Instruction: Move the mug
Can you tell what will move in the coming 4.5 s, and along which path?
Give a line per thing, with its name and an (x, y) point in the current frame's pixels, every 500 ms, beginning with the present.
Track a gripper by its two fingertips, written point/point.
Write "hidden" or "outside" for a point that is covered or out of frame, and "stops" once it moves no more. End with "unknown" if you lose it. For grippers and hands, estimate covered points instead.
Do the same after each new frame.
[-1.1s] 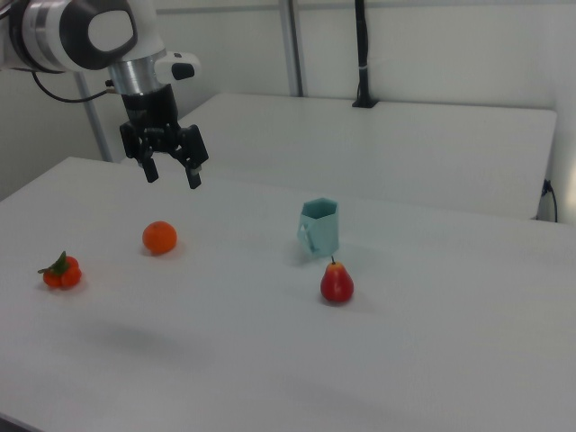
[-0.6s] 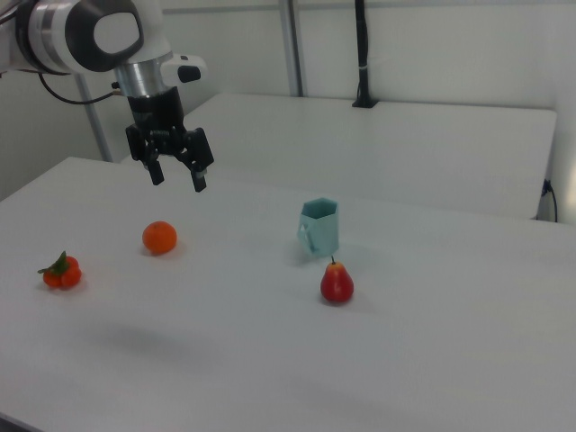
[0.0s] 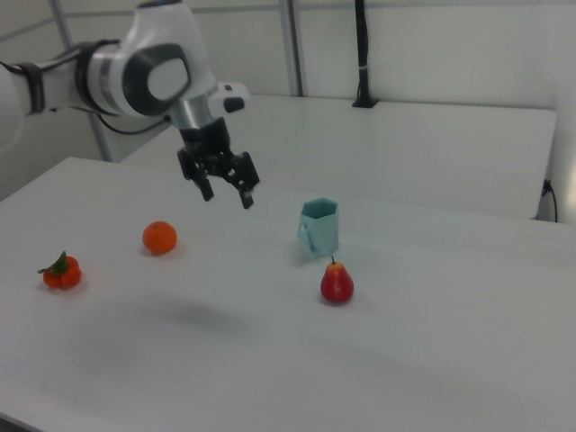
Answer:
teal hexagonal mug: (319, 228) (319, 228) (319, 228) (319, 228) (319, 222) (284, 241) (246, 263) (209, 284) (204, 287) (204, 287)
gripper: (247, 205)/(211, 199) (282, 230)/(248, 223) (309, 240)/(277, 233) (316, 249)/(299, 244) (312, 244)/(304, 242) (266, 239)/(258, 236) (197, 295)/(190, 293) (202, 302)/(181, 295) (192, 231)/(161, 225) (170, 189)/(138, 183)

